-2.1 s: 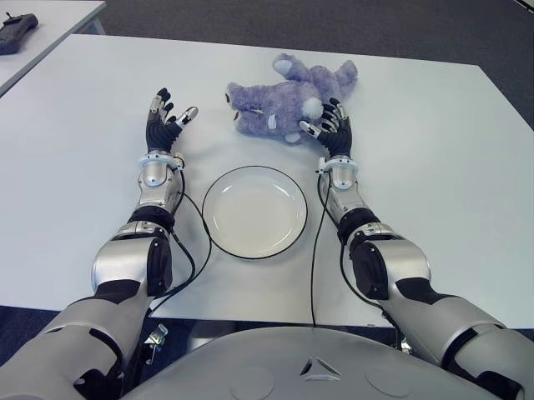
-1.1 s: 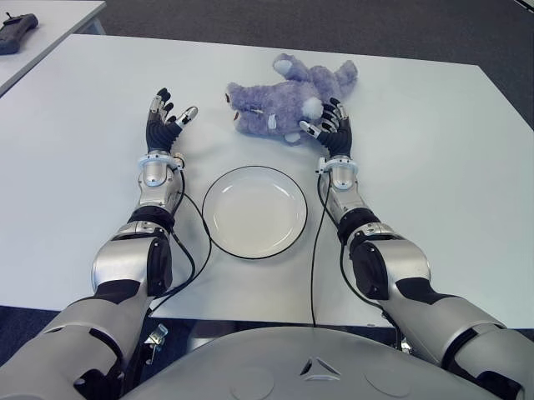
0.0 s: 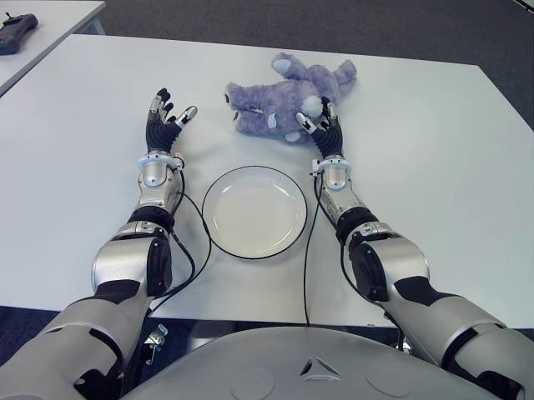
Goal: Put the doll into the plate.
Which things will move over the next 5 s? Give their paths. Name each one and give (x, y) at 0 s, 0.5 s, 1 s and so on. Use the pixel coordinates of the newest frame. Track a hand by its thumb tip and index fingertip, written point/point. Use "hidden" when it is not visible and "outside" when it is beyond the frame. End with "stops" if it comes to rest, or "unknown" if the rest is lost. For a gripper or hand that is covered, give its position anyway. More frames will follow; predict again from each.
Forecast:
left robot hand: (194, 108)/(164, 89) (192, 105)/(164, 89) (190, 103)/(164, 89) (188, 102)/(165, 89) stops
right robot hand: (298, 115)/(324, 97) (295, 112)/(321, 98) (291, 114)/(320, 98) (293, 113)/(319, 97) (296, 109)/(321, 93) (301, 102)/(327, 83) (300, 99)/(328, 77) (296, 101)/(324, 77) (292, 103)/(319, 78) (289, 112)/(311, 82) (285, 120)/(303, 87)

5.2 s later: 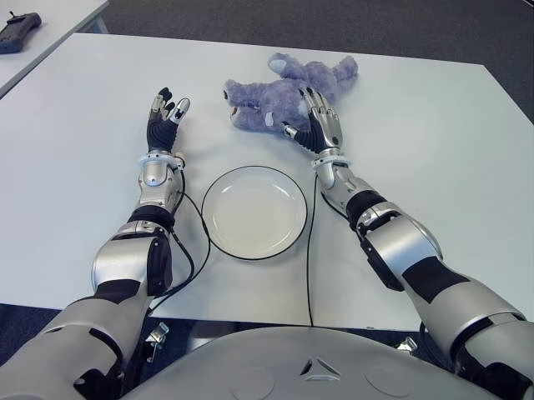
purple plush doll: (287, 97) (287, 96) (287, 96) (289, 101) (291, 105) (297, 107) (305, 107) (318, 103) (331, 95) (335, 80) (335, 68)
right robot hand: (284, 123)/(300, 89) (284, 124)/(300, 89) (285, 126)/(300, 89) (299, 118)/(309, 90) (312, 112)/(318, 90) (321, 108)/(328, 87) (330, 104)/(336, 84) (343, 99)/(351, 79) (355, 92)/(366, 69) (362, 77)/(375, 51) (367, 65)/(379, 38)

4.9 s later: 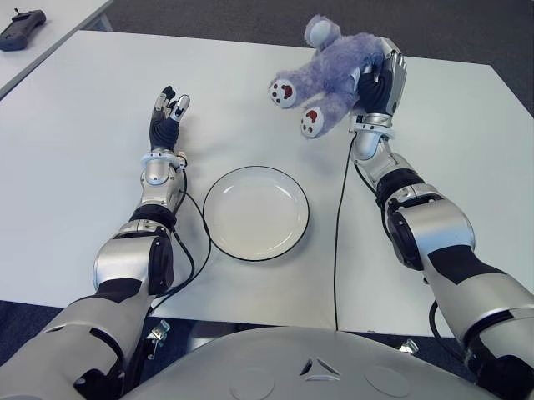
purple plush doll: (335, 72) (333, 56) (327, 47) (319, 42) (311, 40) (298, 63) (283, 95) (273, 120) (265, 144) (257, 165) (254, 169)
right robot hand: (366, 68)/(378, 42) (369, 52)/(381, 21) (366, 41)/(375, 7) (359, 35)/(368, 1) (351, 30)/(360, 0) (338, 47)/(337, 18) (324, 72)/(308, 42) (312, 96)/(290, 67) (301, 119)/(275, 93) (291, 142)/(262, 117) (288, 153)/(260, 129)

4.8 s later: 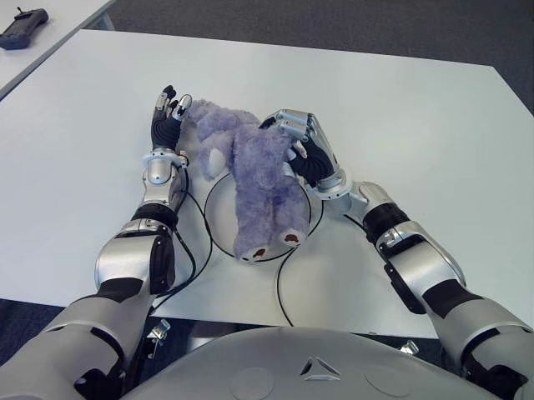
purple plush doll: (255, 168) (253, 172) (252, 173) (250, 176) (248, 179) (246, 182) (245, 179) (243, 177) (236, 181) (229, 184) (229, 184)
white plate with black rim: (255, 212) (258, 214) (257, 217) (257, 219) (258, 221) (258, 223) (257, 220) (255, 218) (248, 222) (243, 225) (243, 226)
right robot hand: (289, 151)/(260, 127) (288, 158)/(260, 134) (288, 159)/(260, 136) (287, 163)/(260, 141) (285, 168)/(259, 147) (284, 172)/(259, 151) (282, 171)/(259, 147) (280, 171)/(255, 138) (273, 177)/(256, 130) (267, 182)/(258, 123) (266, 187)/(257, 124)

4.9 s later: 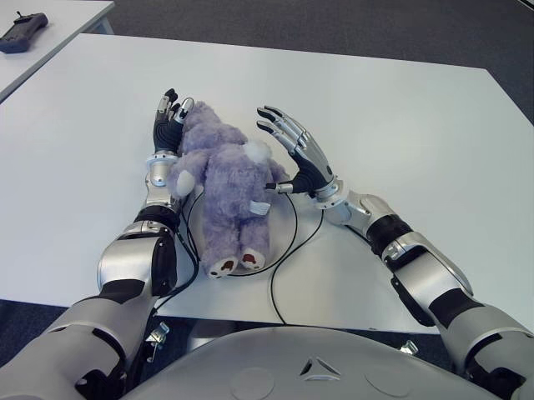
purple plush doll: (229, 184) (230, 184) (230, 182) (232, 172) (236, 163) stops
right robot hand: (266, 186)/(257, 123) (264, 191)/(255, 125) (264, 187)/(257, 119) (269, 164)/(268, 104) (277, 137)/(287, 92) (280, 128)/(294, 93) (283, 127)/(298, 95) (284, 129)/(302, 97) (291, 121)/(310, 100) (294, 118)/(311, 99) (295, 117)/(311, 98)

